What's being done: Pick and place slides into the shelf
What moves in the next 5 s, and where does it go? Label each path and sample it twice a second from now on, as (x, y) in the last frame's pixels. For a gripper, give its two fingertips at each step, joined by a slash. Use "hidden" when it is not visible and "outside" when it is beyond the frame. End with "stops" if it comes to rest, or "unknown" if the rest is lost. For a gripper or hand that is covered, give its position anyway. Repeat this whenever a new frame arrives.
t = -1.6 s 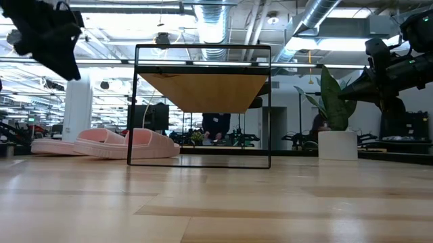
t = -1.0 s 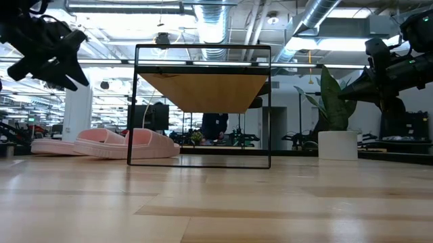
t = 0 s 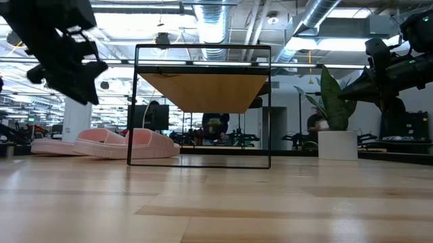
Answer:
pink slide sandal: (80, 144) (80, 144) (80, 144) (80, 144) (80, 144) (80, 144) (81, 144) (86, 142) (90, 141) (94, 135) (95, 109)
robot's left gripper: (90, 106)/(100, 107) (86, 116)/(98, 114) (70, 121)/(82, 121) (73, 130)/(85, 131) (72, 137)/(84, 139) (78, 143)/(90, 144) (82, 143)/(83, 143) (76, 151)/(76, 151) (92, 138)/(92, 138) (90, 130)/(90, 130) (90, 104)/(90, 104)

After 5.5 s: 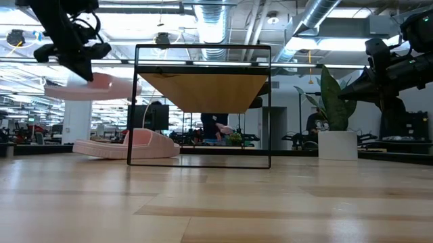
pink slide sandal: (93, 88) (96, 76) (101, 64) (114, 50) (128, 37) (150, 29) (171, 26) (187, 29) (203, 33) (208, 38) (213, 52)
robot's left gripper: (89, 85)/(89, 85) (93, 73)/(94, 73) (96, 64)/(96, 64) (110, 51)/(110, 51) (122, 40)/(122, 40) (151, 34)/(151, 34) (175, 22)/(175, 22) (193, 28)/(193, 28) (205, 35)/(205, 35) (207, 38)/(207, 38) (213, 56)/(213, 56)

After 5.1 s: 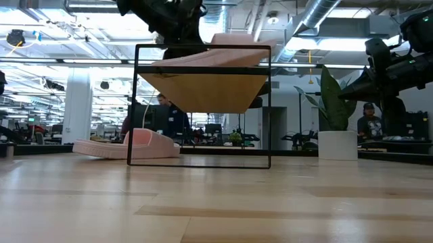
pink slide sandal: (214, 55) (218, 57) (229, 65) (236, 73) stops
robot's left gripper: (213, 61)/(213, 61) (213, 64)/(213, 64) (225, 71)/(225, 71) (225, 74)/(228, 71) (220, 80)/(224, 74) (208, 63)/(212, 57) outside (144, 19)/(147, 10) (120, 41)/(124, 41) (113, 41)/(117, 39) (109, 69)/(111, 68)

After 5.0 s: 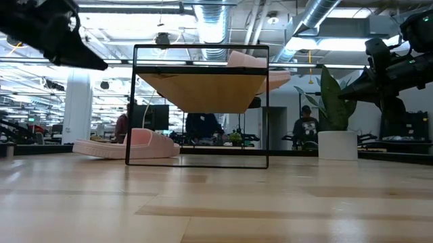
pink slide sandal: (127, 145) (127, 145) (127, 145) (127, 145) (127, 145) (127, 145) (127, 145) (127, 145) (128, 144) (119, 145) (112, 131)
robot's left gripper: (109, 69)/(111, 68) (107, 88)/(110, 90) (118, 107)/(124, 106) (127, 114)/(131, 116) (135, 112)/(137, 118) (141, 121)/(141, 128) (145, 130)/(145, 137) (146, 132)/(146, 138) (146, 137)/(146, 138) (139, 136)/(139, 136) (124, 122)/(124, 122)

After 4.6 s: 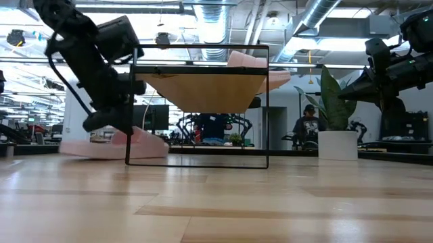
pink slide sandal: (116, 145) (111, 127) (100, 118) (88, 112) (86, 75) (87, 31) (110, 1) (129, 1) hidden hidden hidden
robot's left gripper: (135, 137)/(135, 137) (125, 118)/(125, 118) (118, 117)/(118, 117) (109, 108)/(109, 108) (90, 86)/(90, 86) (101, 36)/(101, 36) outside outside outside outside outside

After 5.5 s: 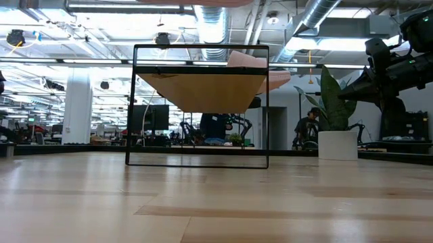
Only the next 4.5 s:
pink slide sandal: (200, 1) (208, 1) (215, 1) (221, 2) (224, 2) (230, 6) (222, 21) (219, 26) (218, 29) (216, 42)
robot's left gripper: outside outside outside outside outside outside (237, 20)/(237, 20) (234, 28)/(234, 28) (231, 30)/(231, 30) (232, 37)/(230, 36)

